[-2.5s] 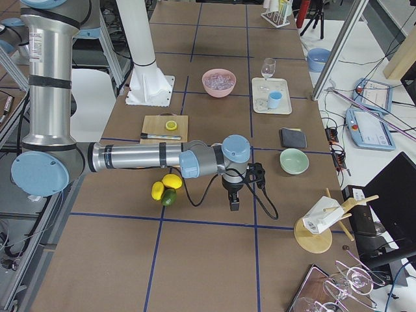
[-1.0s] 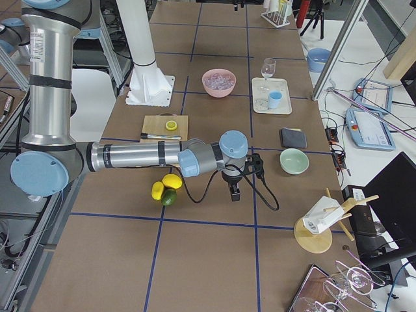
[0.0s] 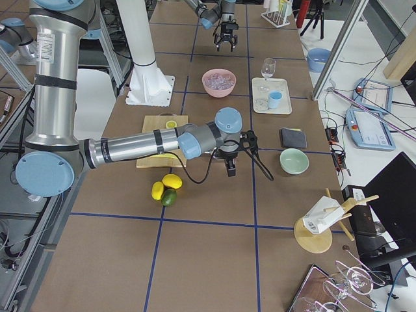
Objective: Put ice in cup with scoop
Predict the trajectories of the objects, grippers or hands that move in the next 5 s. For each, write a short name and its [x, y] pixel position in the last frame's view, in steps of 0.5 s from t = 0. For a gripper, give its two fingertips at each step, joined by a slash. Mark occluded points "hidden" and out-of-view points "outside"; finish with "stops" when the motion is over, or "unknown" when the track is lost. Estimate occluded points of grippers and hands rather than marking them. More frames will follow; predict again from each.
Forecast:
metal scoop: [218, 152] [218, 152] [218, 152] [218, 152] [218, 152] [218, 148] [218, 135] [216, 118] [213, 96] [211, 78] [211, 78]
robot's left gripper: [230, 54]/[218, 54] [222, 71]/[209, 71] [220, 75]/[206, 74] [221, 75]/[208, 75] [221, 75]/[208, 75] [221, 75]/[208, 75] [221, 75]/[208, 75] [222, 75]/[208, 75] [225, 73]/[212, 73] stops
robot's right gripper: [225, 153]/[229, 171] [214, 136]/[217, 153] [200, 132]/[201, 148] [200, 139]/[200, 153] [203, 145]/[203, 158] [202, 150]/[202, 154] [200, 137]/[200, 141] [200, 123]/[201, 126] [202, 95]/[204, 97] [197, 80]/[199, 82] [197, 76]/[200, 77]

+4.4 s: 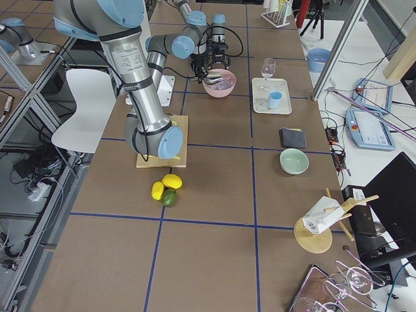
metal scoop: [211, 79] [211, 78] [212, 77] [213, 76] [213, 77] [214, 79] [214, 80] [215, 82] [216, 84] [219, 84] [220, 83]
robot's right gripper: [198, 81]/[200, 83] [197, 76]/[200, 78] [201, 75]/[205, 76] [205, 73]/[208, 74] [207, 74]/[210, 75] [207, 74]/[210, 75] [206, 77]/[210, 78] [209, 83]/[212, 84] [208, 91]/[211, 92] [210, 92]/[213, 93] [211, 95]/[214, 96]

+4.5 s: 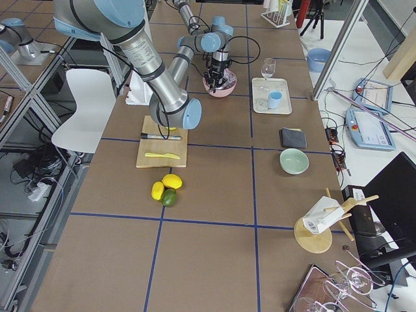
metal scoop: [219, 84] [220, 83] [221, 82] [222, 81] [220, 80] [218, 79] [218, 78] [227, 81] [239, 85] [254, 89] [259, 92]
robot's right gripper: [210, 92]/[213, 93] [211, 95]/[214, 97] [211, 93]/[214, 94] [212, 92]/[215, 94] [209, 91]/[212, 93] [207, 89]/[210, 90] [207, 88]/[210, 90] [213, 88]/[216, 90] [226, 91]/[228, 94] [242, 93]/[244, 95] [244, 96]/[246, 98]

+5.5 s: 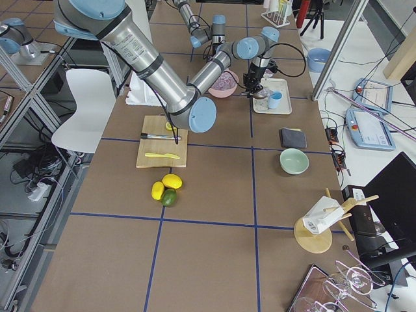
metal scoop: [259, 94] [260, 94] [261, 93] [259, 96] [255, 103] [250, 109] [243, 122] [232, 140] [222, 151] [219, 153] [220, 153]
robot's left gripper: [226, 74]/[212, 75] [225, 75]/[212, 75] [225, 75]/[212, 75] [225, 75]/[211, 75] [225, 75]/[211, 75] [226, 74]/[212, 75] [226, 74]/[213, 74] [226, 74]/[213, 74] [226, 74]/[213, 74] [226, 74]/[213, 74] [232, 68]/[219, 69]
robot's right gripper: [246, 95]/[248, 98] [249, 93]/[251, 95] [248, 93]/[251, 96] [251, 90]/[254, 92] [249, 93]/[252, 95] [239, 105]/[241, 108] [226, 120]/[226, 123] [214, 139]/[213, 142] [204, 149]/[204, 152] [202, 147]/[200, 156] [206, 135]/[203, 148]

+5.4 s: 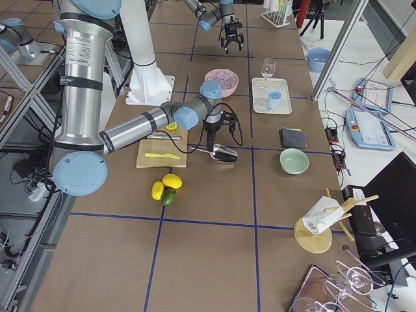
robot's left gripper: [240, 51]/[228, 54] [249, 26]/[239, 32] [251, 9]/[243, 17] [246, 3]/[240, 11] [243, 2]/[242, 9] [238, 2]/[239, 6] outside/[240, 1] outside outside outside outside
robot's right gripper: [213, 137]/[211, 151] [223, 157]/[223, 174] [224, 163]/[224, 180] [223, 165]/[224, 182] [226, 172]/[228, 190] [233, 181]/[236, 201] [235, 186]/[238, 207] [239, 186]/[241, 207] [241, 185]/[244, 206] [240, 190]/[243, 212] [242, 183]/[245, 204]

